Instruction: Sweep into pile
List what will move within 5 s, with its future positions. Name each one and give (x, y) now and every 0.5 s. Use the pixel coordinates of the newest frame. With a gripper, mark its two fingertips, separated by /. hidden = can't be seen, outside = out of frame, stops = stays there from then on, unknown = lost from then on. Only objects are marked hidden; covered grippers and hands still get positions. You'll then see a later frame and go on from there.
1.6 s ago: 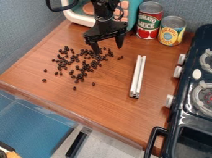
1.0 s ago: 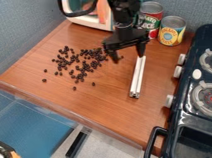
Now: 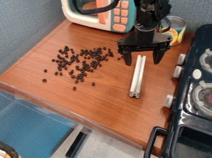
silver aluminum bar: (138, 77) (138, 77) (138, 77) (138, 77) (138, 77) (138, 77) (138, 77) (137, 70) (128, 32) (77, 44) (43, 59)
black robot gripper: (128, 66)/(156, 64) (128, 66)/(156, 64) (128, 66)/(156, 64) (126, 61)/(154, 58) (126, 66)/(153, 63) (126, 75)/(153, 74) (126, 87)/(151, 87) (131, 78)/(144, 76) (123, 42)/(134, 36) (75, 55)/(82, 48) (43, 70)/(47, 63)

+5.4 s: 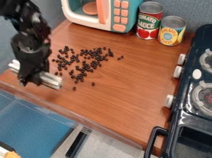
silver aluminum bar: (35, 75) (38, 82) (45, 82) (59, 70) (70, 60) (75, 53) (76, 44) (76, 29) (76, 39) (76, 56) (77, 73)
dark coffee beans: (82, 63) (82, 63) (82, 63) (84, 61) (86, 58) (88, 54) stops
black robot gripper: (36, 85)/(40, 77) (37, 91)/(42, 83) (45, 91)/(49, 83) (60, 79)/(63, 71) (72, 68)/(75, 61) (77, 60)/(79, 53) (78, 52)/(80, 45) (78, 38)/(79, 30) (78, 48)/(79, 40) (79, 65)/(79, 57) (80, 82)/(80, 73)

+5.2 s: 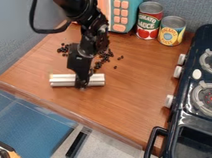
silver aluminum bar: (77, 80) (81, 70) (84, 60) (87, 54) (89, 54) (91, 42) (98, 58) (104, 76) (102, 66) (99, 55) (99, 51)
dark coffee beans: (89, 53) (88, 52) (88, 51) (88, 50) stops
black robot gripper: (80, 88)/(80, 80) (83, 78)/(83, 70) (87, 67)/(86, 59) (90, 61)/(89, 53) (92, 61)/(91, 54) (93, 51)/(92, 43) (101, 66)/(99, 58) (108, 83)/(106, 75) (105, 73)/(103, 65) (103, 62)/(101, 55) (102, 58)/(100, 50)

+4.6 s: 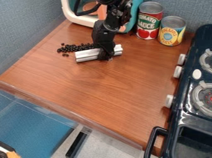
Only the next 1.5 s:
silver aluminum bar: (99, 53) (99, 50) (98, 47) (102, 56)
black robot gripper: (102, 60)/(100, 52) (102, 57)/(100, 50) (102, 55)/(100, 47) (104, 65)/(103, 57)

